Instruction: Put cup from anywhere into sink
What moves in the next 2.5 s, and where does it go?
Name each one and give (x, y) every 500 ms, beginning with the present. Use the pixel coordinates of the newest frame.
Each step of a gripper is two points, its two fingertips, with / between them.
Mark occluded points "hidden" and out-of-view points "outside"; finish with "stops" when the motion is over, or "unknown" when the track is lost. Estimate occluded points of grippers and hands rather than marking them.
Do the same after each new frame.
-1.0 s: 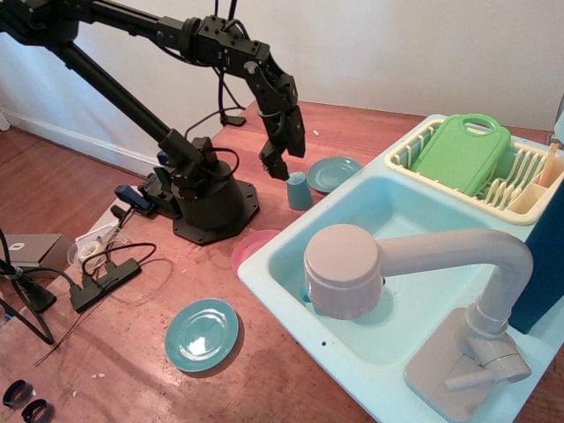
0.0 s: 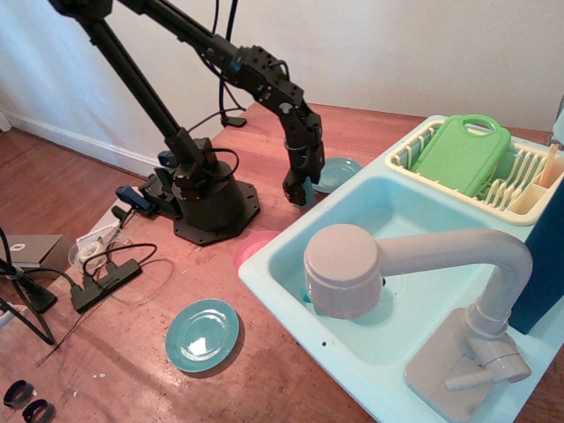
blue plastic cup: (301, 191) (308, 169) (315, 146) (321, 123) (345, 163) (373, 217)
black robot gripper: (302, 204)/(316, 182) (307, 184)/(325, 160) (313, 163)/(333, 138) (318, 142)/(341, 116) (339, 180)/(368, 155) (363, 233)/(400, 209)

